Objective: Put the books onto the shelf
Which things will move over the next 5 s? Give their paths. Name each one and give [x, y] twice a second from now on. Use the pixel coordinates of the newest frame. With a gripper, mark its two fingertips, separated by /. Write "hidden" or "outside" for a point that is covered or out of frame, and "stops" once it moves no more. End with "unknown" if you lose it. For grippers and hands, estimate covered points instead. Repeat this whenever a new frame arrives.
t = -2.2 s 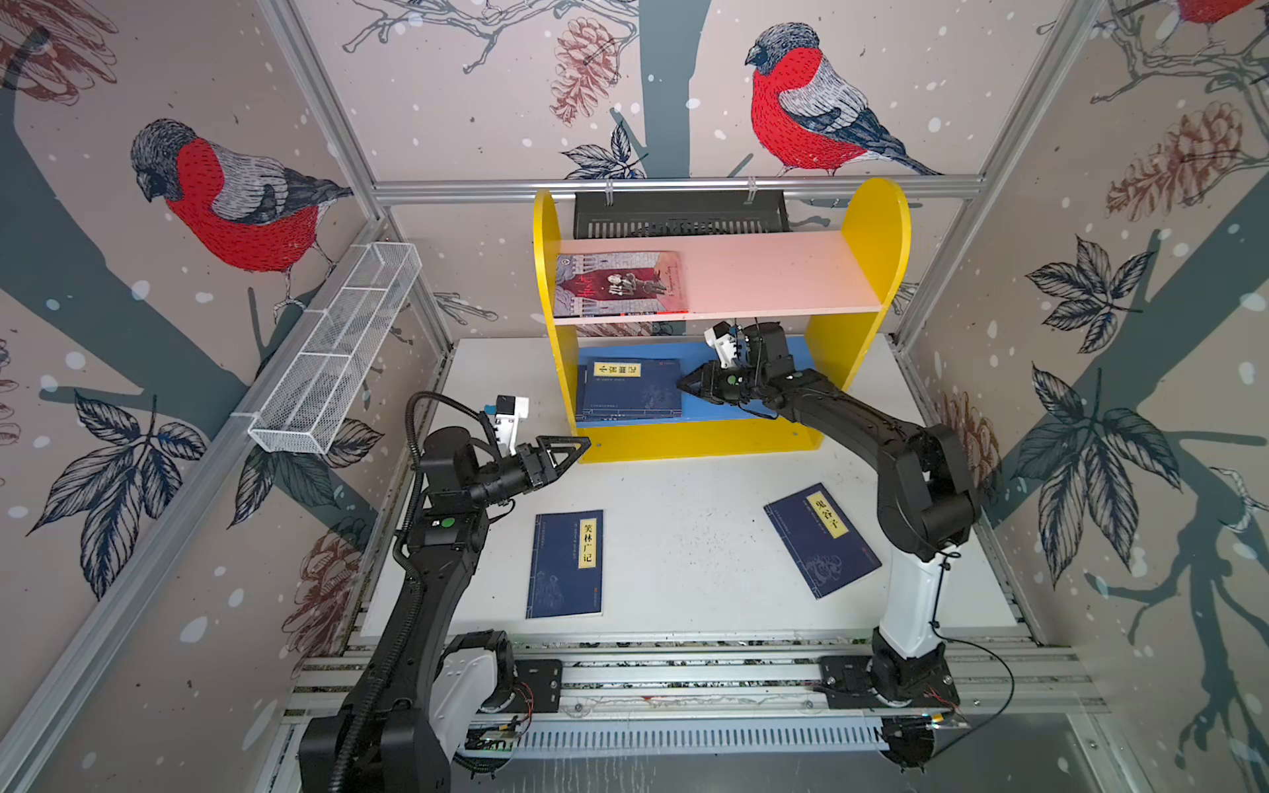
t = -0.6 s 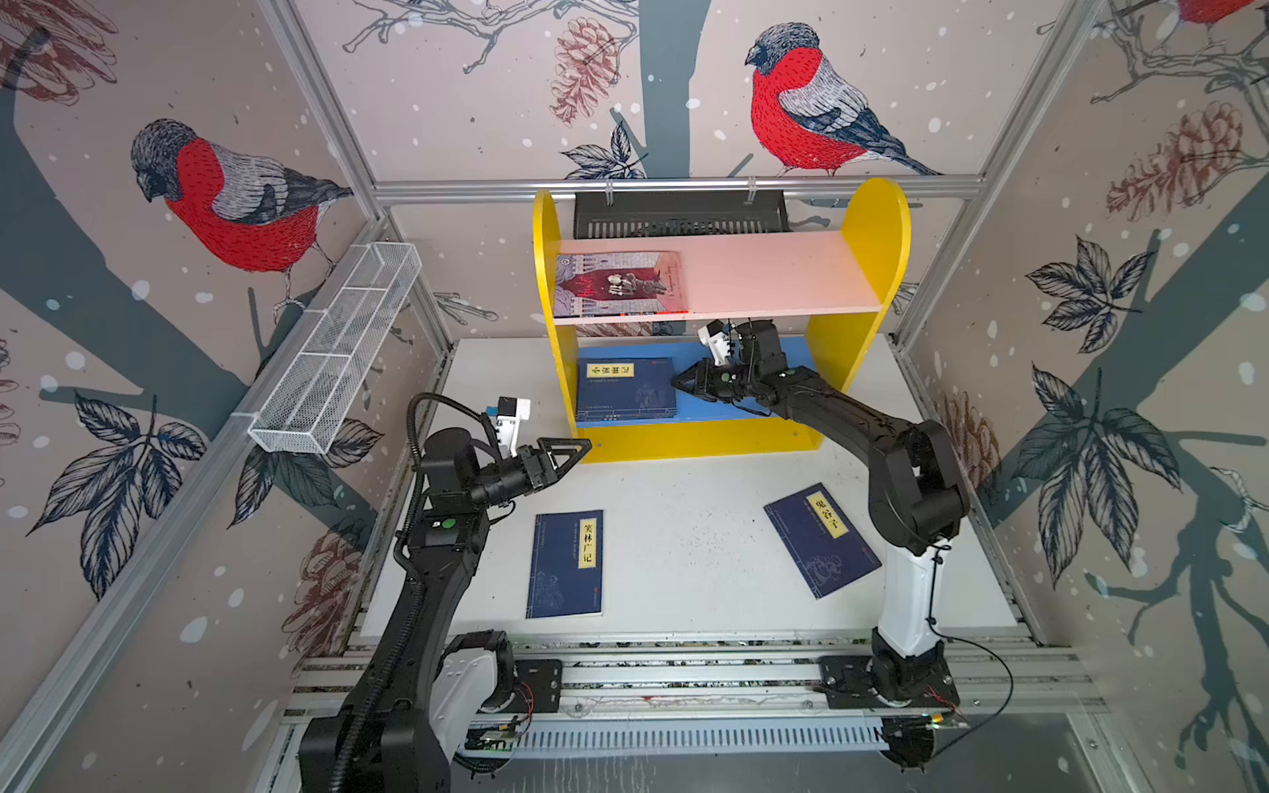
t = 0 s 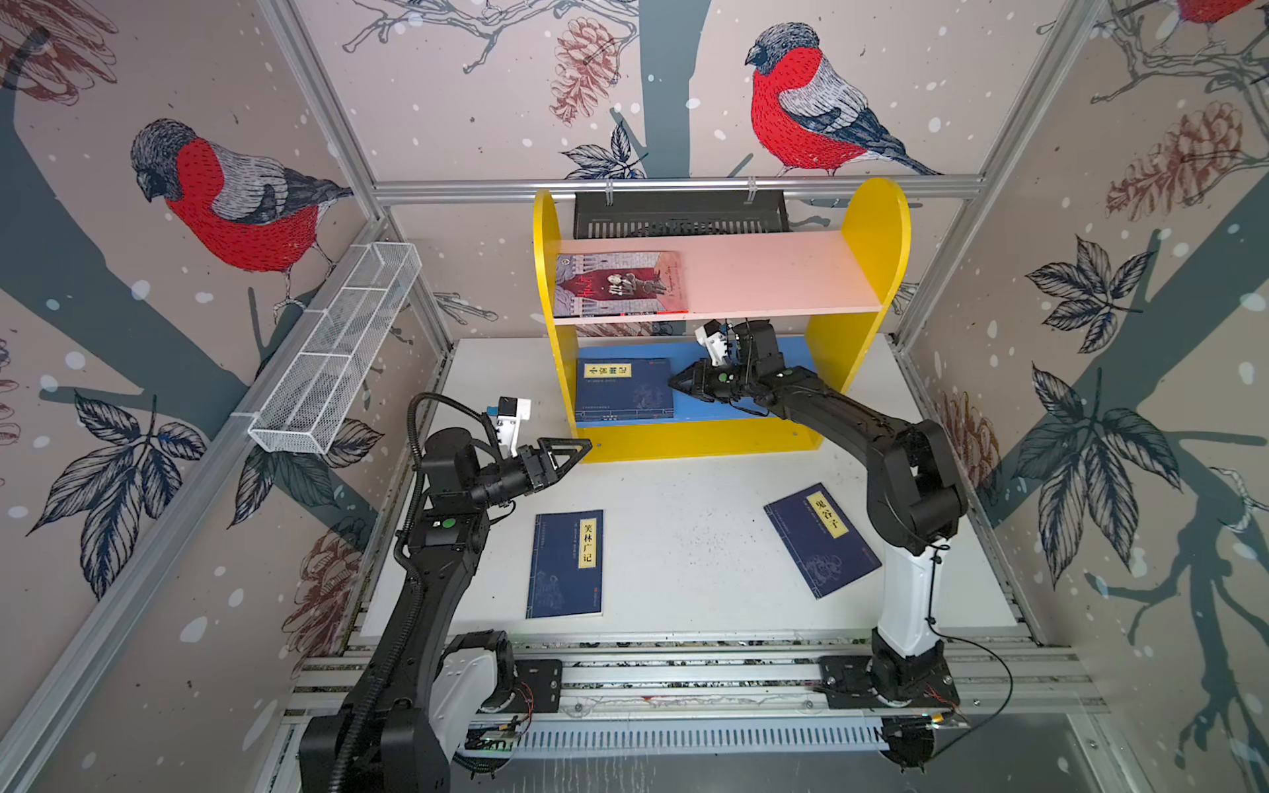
robot's left gripper: [578, 452]/[590, 444] [579, 452]/[590, 445] [579, 452]/[590, 445] [579, 452]/[590, 444] [579, 450]/[590, 443] [579, 450]/[590, 443] [579, 450]/[590, 443] [576, 448]/[589, 440] [513, 473]/[545, 454] [509, 518]/[540, 492] [514, 532]/[542, 506]
robot's right gripper: [668, 383]/[671, 384] [668, 381]/[674, 383] [682, 399]/[688, 401] [671, 411]/[680, 411] [668, 413]/[678, 412] [665, 414]/[674, 413] [664, 414]/[674, 413] [672, 416]/[685, 414] [692, 499]/[707, 498] [634, 541]/[649, 541] [600, 550]/[616, 551]

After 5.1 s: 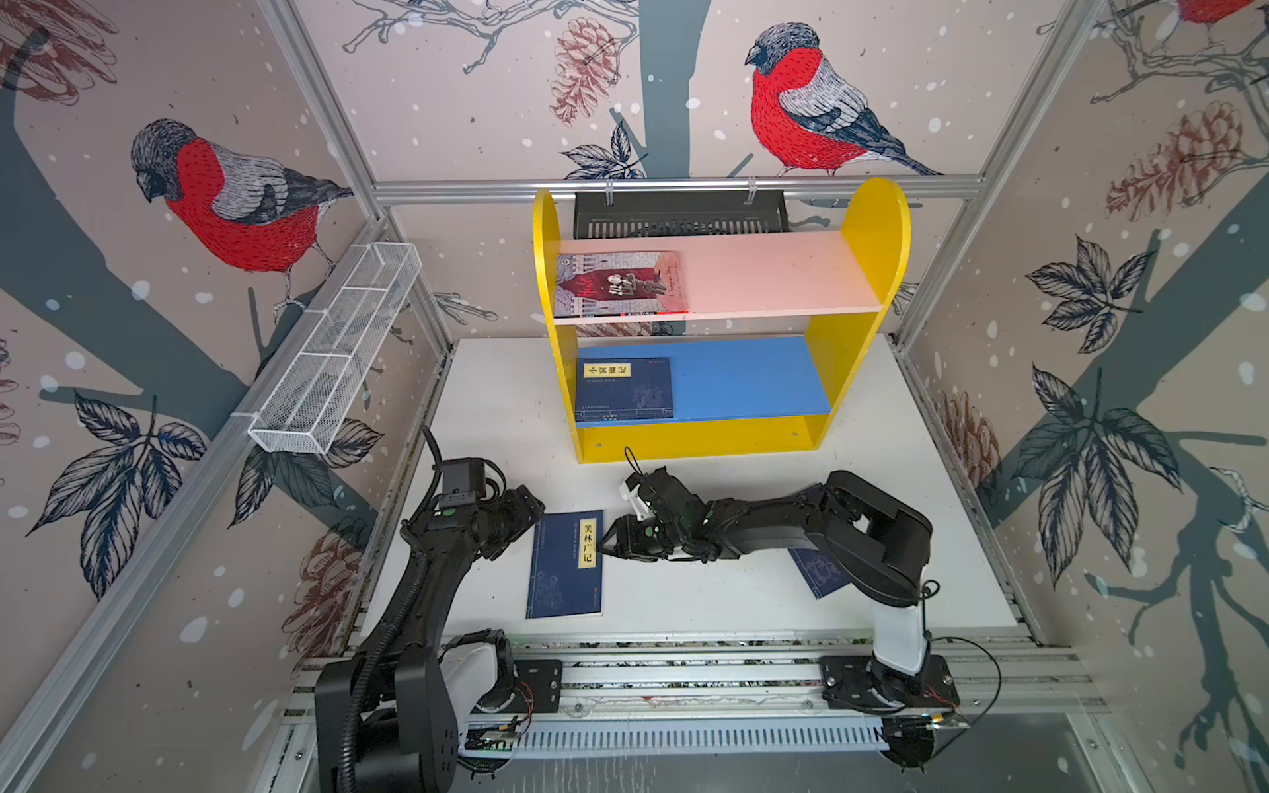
dark blue book with yellow label: [567, 563] [567, 563] [567, 563] [567, 563] [567, 563] [577, 558] [591, 555] [591, 555] [591, 555] [603, 551] [604, 551]
robot's left gripper: [515, 532]/[543, 506] [518, 529]/[545, 504] [519, 528]/[545, 503] [521, 536]/[546, 511] [533, 550]/[556, 526] [543, 545]/[567, 524] [555, 544]/[577, 523] [557, 544]/[579, 525] [550, 553]/[573, 534] [568, 550]/[590, 532] [568, 549]/[589, 530]
robot's right gripper: [597, 549]/[613, 551] [595, 550]/[603, 551] [596, 548]/[602, 549] [594, 545]/[602, 546] [594, 547]/[603, 548] [608, 544]/[611, 544] [623, 529]/[631, 530] [624, 540]/[637, 542] [618, 538]/[631, 540] [622, 541]/[635, 544] [628, 543]/[632, 544]

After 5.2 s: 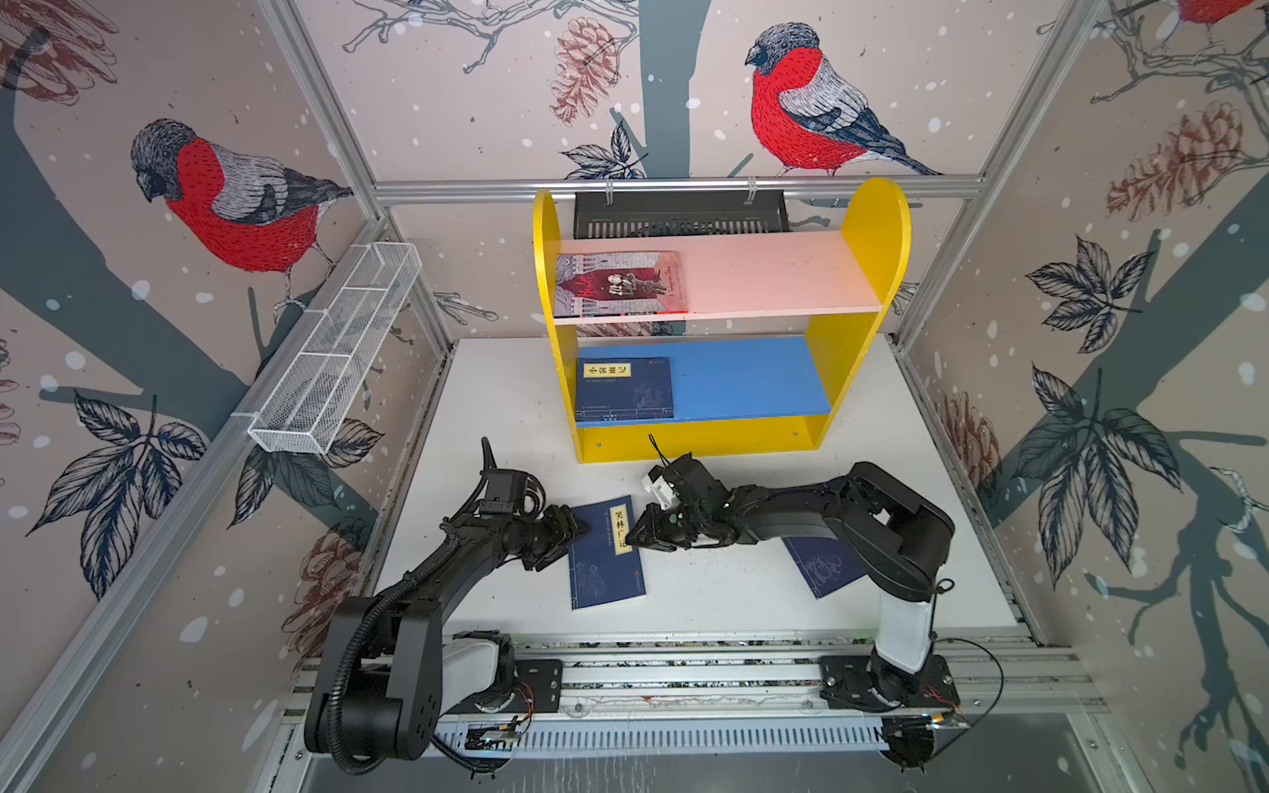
dark blue book with yellow label: [605, 551] [603, 549] [609, 540] [612, 528] [610, 524] [609, 520] [608, 508] [607, 494] [599, 470] [587, 453] [583, 451]
robot's left gripper: [569, 549]/[590, 530] [573, 544]/[593, 525] [562, 527]/[580, 506] [579, 527]/[592, 506] [592, 513]/[595, 504] [596, 506]/[597, 504] [595, 490]/[597, 488] [595, 476]/[597, 474] [584, 451]/[585, 450] [569, 440]/[570, 438] [567, 436]/[568, 434]
robot's right gripper: [625, 541]/[632, 543] [620, 541]/[626, 542] [625, 532]/[626, 532] [626, 517]/[627, 518] [628, 514]/[630, 515] [630, 514]/[631, 515] [648, 502]/[659, 506] [686, 494]/[696, 499] [673, 497]/[680, 502] [635, 495]/[641, 502] [618, 484]/[622, 493]

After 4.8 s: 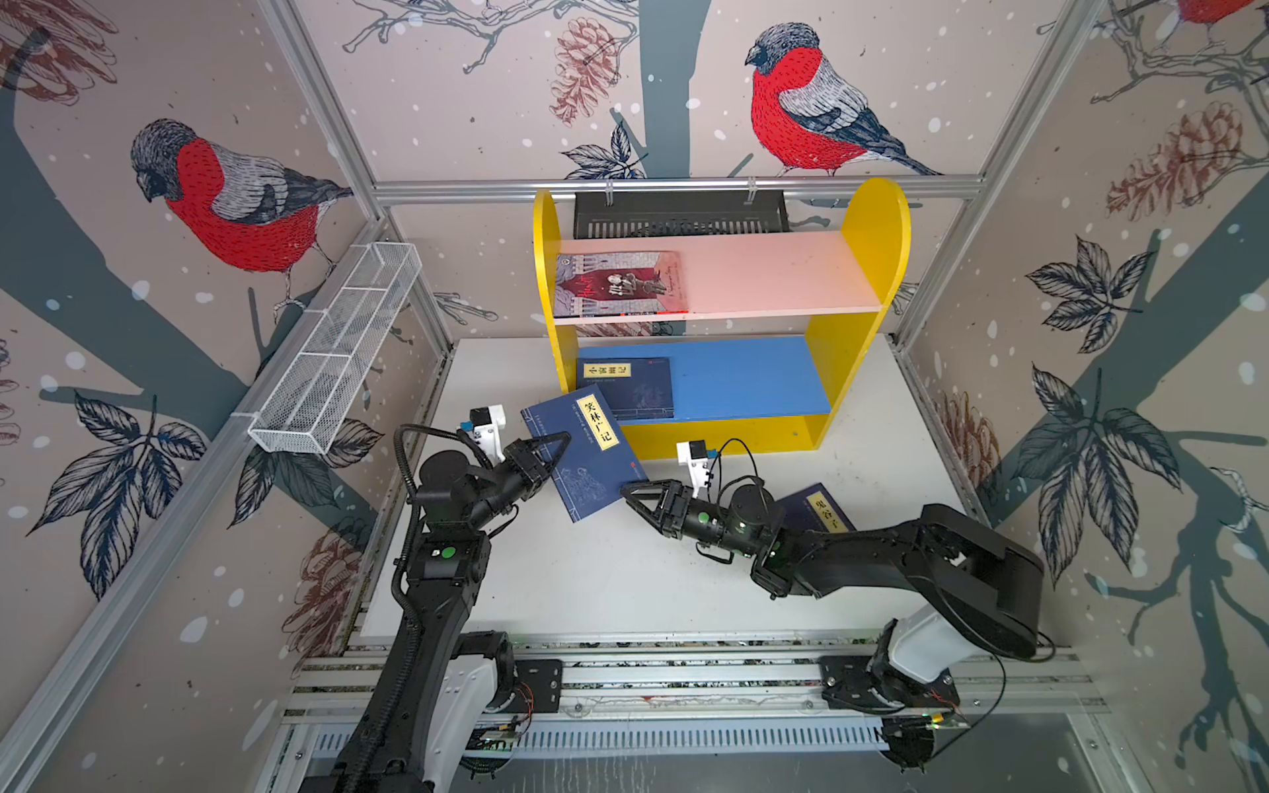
dark blue book with yellow label: [585, 452] [581, 450] [583, 453] [613, 459] [642, 477] [663, 501] [658, 518] [651, 509] [648, 484] [644, 467] [642, 464]
robot's left gripper: [567, 438]/[568, 436] [566, 435]/[567, 433] [566, 441]/[567, 436] [571, 458]/[581, 446] [582, 474]/[591, 467] [599, 488]/[605, 485] [615, 499]/[617, 495] [618, 503]/[618, 503] [616, 475]/[616, 475] [611, 461]/[611, 460] [607, 460]/[607, 459]
robot's right gripper: [622, 489]/[627, 498] [611, 474]/[613, 483] [611, 470]/[611, 471] [648, 474]/[648, 475] [687, 484]/[688, 484] [704, 500]/[704, 500] [696, 518]/[696, 517] [688, 512]/[689, 510] [709, 498]/[713, 495] [702, 484]/[705, 486] [691, 478]/[692, 479]

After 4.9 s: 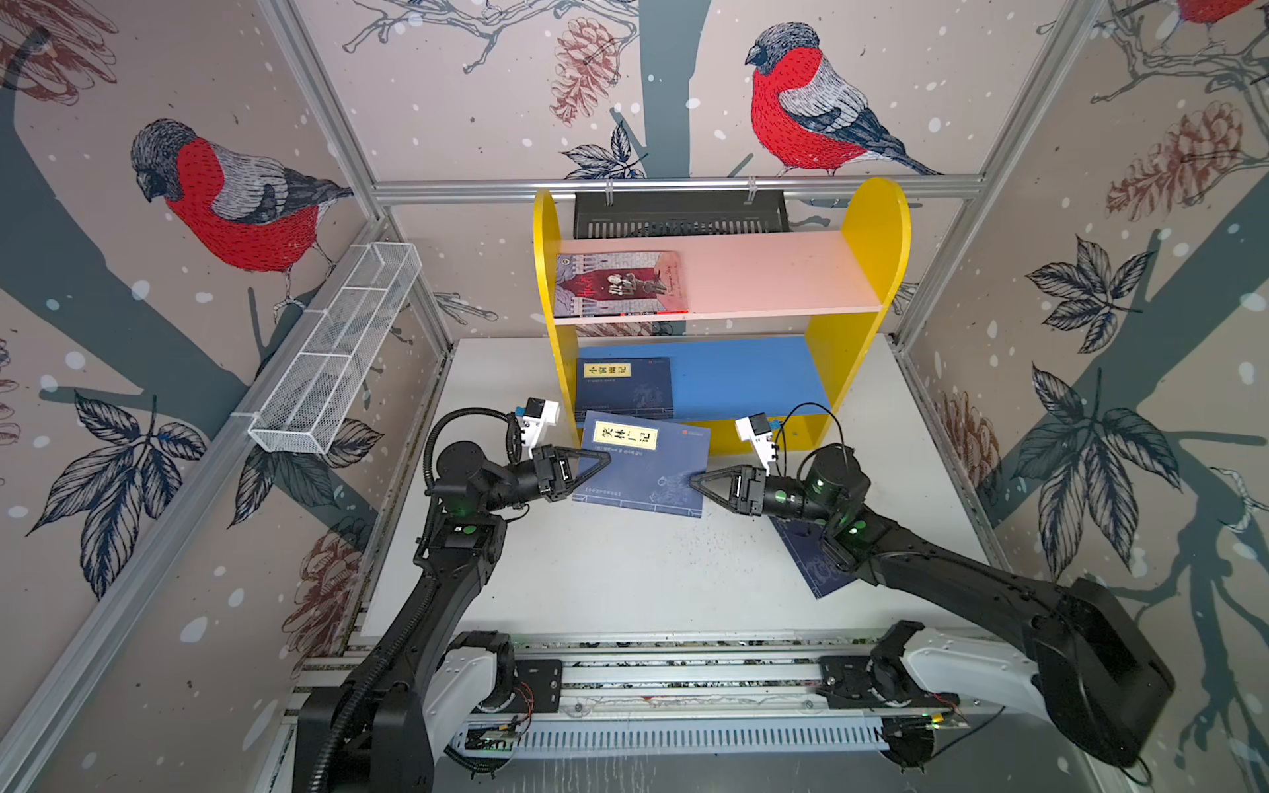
dark blue book with yellow label: [642, 464] [638, 464] [634, 464] [666, 432] [688, 412] [686, 397] [671, 384] [660, 378] stops
robot's left gripper: [609, 459]/[609, 458] [605, 462]/[605, 461] [599, 462]/[599, 460] [577, 454]/[586, 442] [562, 441]/[583, 436] [564, 439]/[585, 442] [568, 437]/[588, 442] stops
robot's right gripper: [691, 481]/[692, 482] [682, 473]/[683, 475] [679, 470]/[679, 471] [709, 439]/[709, 440] [730, 420]/[730, 421] [723, 401]/[723, 402] [701, 386]/[701, 388] [693, 379]/[693, 380] stops

